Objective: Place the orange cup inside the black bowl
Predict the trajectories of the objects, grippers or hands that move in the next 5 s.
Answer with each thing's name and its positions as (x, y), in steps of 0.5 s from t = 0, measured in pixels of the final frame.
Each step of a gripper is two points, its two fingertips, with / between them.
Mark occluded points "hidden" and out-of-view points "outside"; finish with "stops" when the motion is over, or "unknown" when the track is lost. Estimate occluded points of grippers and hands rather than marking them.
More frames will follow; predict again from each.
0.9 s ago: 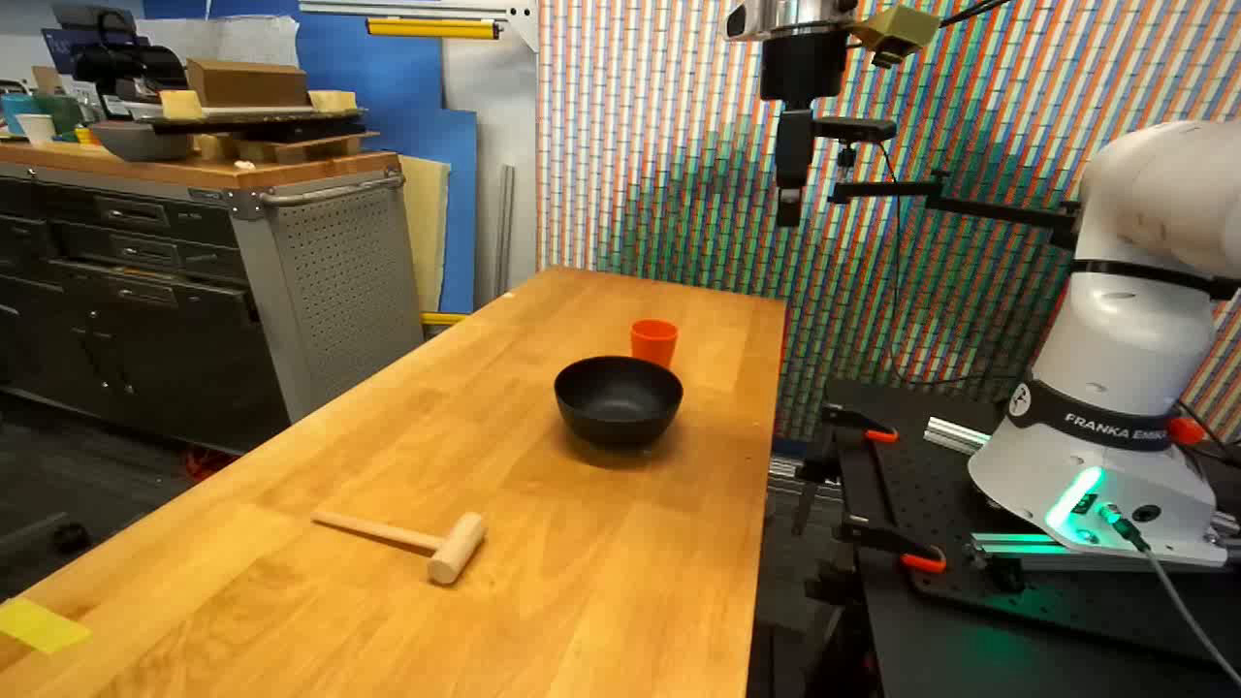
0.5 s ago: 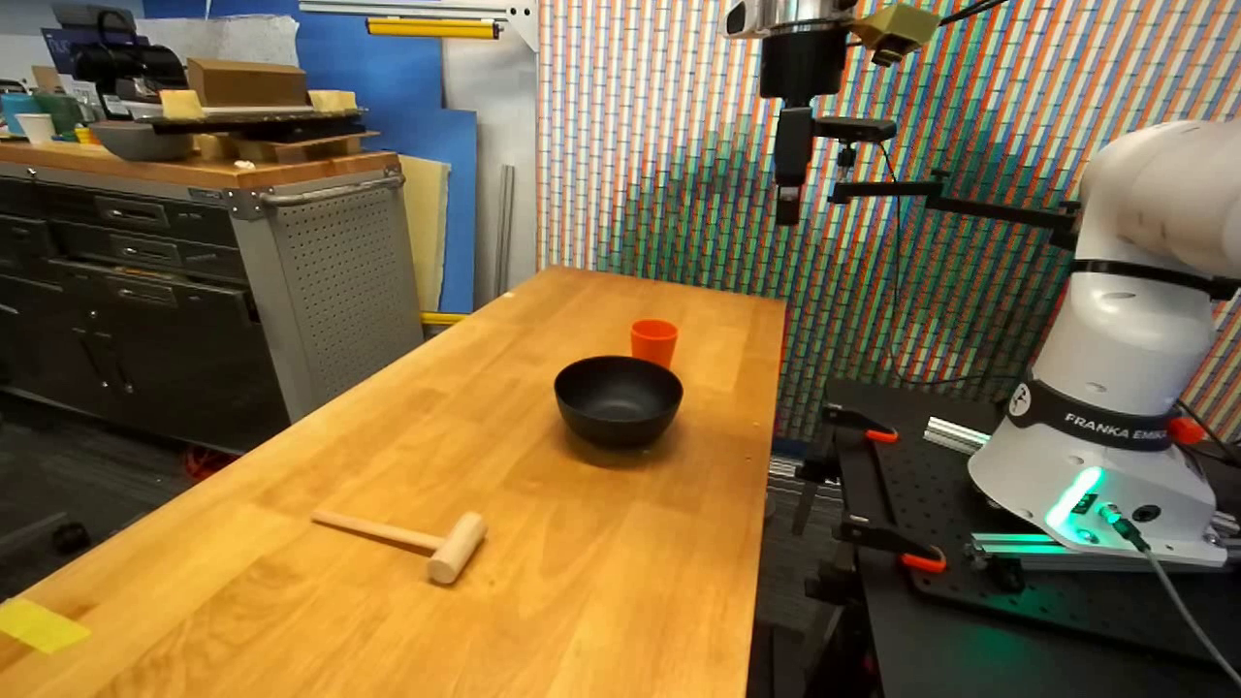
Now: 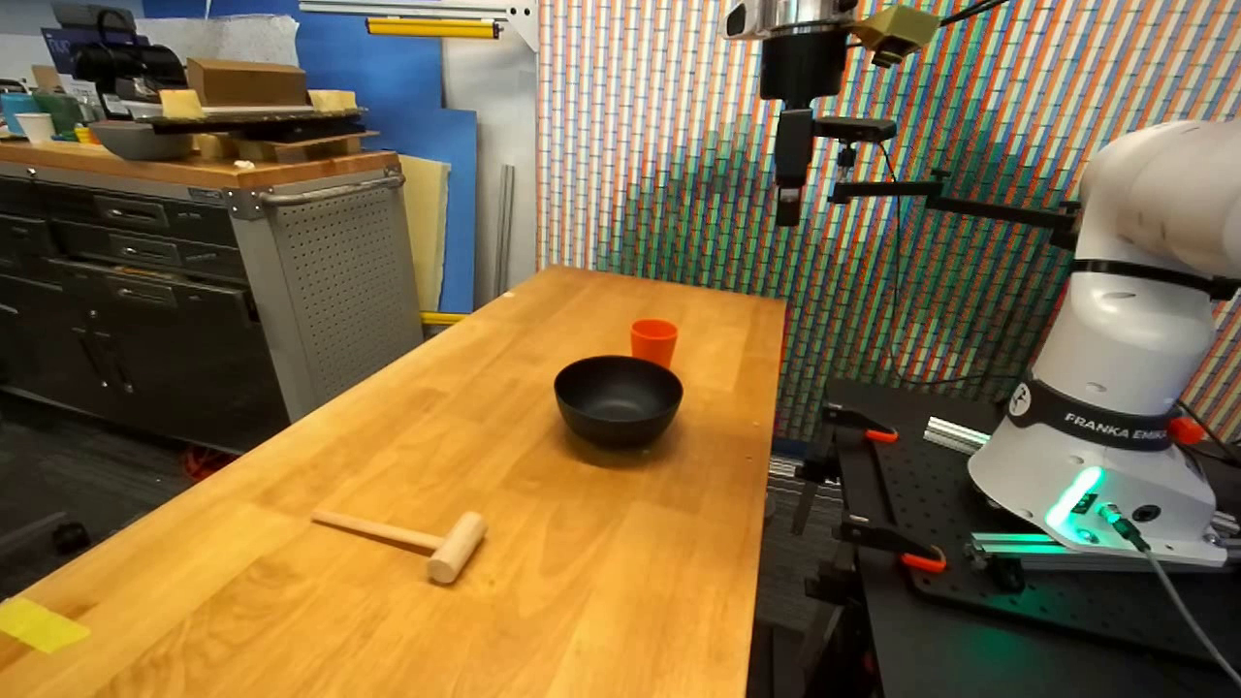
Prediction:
orange cup: (654, 345) (654, 345) (654, 345) (654, 345) (653, 345) (650, 345) (644, 338) (628, 302) (636, 337) (645, 385) (636, 396)
gripper: (788, 208)/(786, 225) (714, 245)/(702, 270) (664, 294)/(642, 319) (645, 312)/(619, 336) (648, 335)/(620, 355) (637, 349)/(627, 355) (634, 346)/(632, 347) (616, 299)/(614, 300) (620, 323)/(619, 324) (641, 389)/(640, 391) (623, 401)/(619, 408)

